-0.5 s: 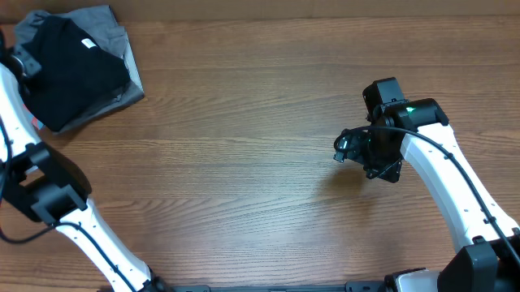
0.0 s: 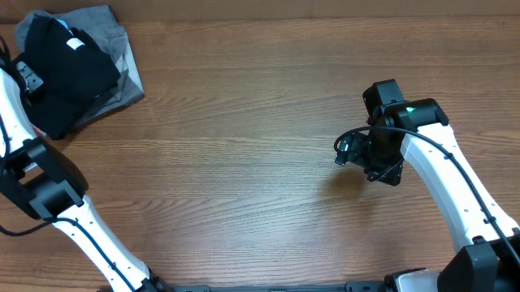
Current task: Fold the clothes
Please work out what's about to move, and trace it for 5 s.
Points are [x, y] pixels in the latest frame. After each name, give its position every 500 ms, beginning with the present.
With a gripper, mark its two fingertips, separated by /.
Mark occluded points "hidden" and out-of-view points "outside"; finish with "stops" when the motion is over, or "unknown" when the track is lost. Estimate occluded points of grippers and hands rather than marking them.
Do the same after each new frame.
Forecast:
robot's left gripper: [21, 97]/[27, 92] outside/[7, 20] [15, 84]/[52, 50] [84, 172]/[140, 162] [142, 226]/[190, 222] [145, 232]/[191, 228] [154, 244]/[199, 246] stops
robot's right gripper: [340, 165]/[374, 178] [336, 158]/[374, 172] [362, 158]/[404, 170] [380, 190]/[414, 202] [391, 171]/[423, 184] [396, 174]/[430, 190] [393, 189]/[428, 208] [394, 189]/[430, 208] [421, 184]/[453, 211] [391, 160]/[426, 171] [373, 163]/[412, 161]

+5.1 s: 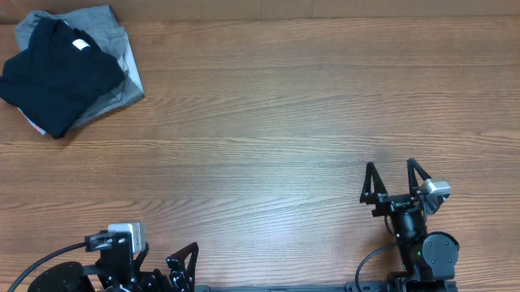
robot's left gripper: [150, 246]/[196, 245] [150, 246]/[196, 245] [149, 246]/[195, 245] [148, 246]/[194, 245] [148, 193]/[197, 211] [156, 164]/[199, 176] [149, 171]/[189, 172] stops

